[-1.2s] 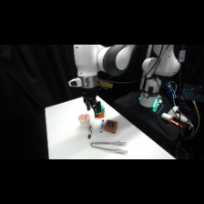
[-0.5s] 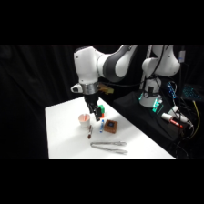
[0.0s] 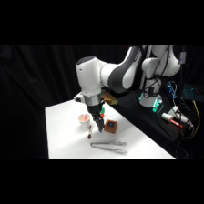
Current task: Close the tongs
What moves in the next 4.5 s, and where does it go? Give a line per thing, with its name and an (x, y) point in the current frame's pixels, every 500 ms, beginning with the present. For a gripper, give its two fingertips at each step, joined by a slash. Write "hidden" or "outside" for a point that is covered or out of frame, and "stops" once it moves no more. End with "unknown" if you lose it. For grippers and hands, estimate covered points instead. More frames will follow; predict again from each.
black robot gripper: (101, 131)/(95, 121) (99, 140)/(96, 129) (98, 147)/(96, 136) (100, 152)/(98, 140) (102, 153)/(101, 142) (102, 152)/(101, 145) (103, 153)/(101, 144) (104, 155)/(102, 143) (106, 154)/(103, 142) (108, 153)/(104, 141)

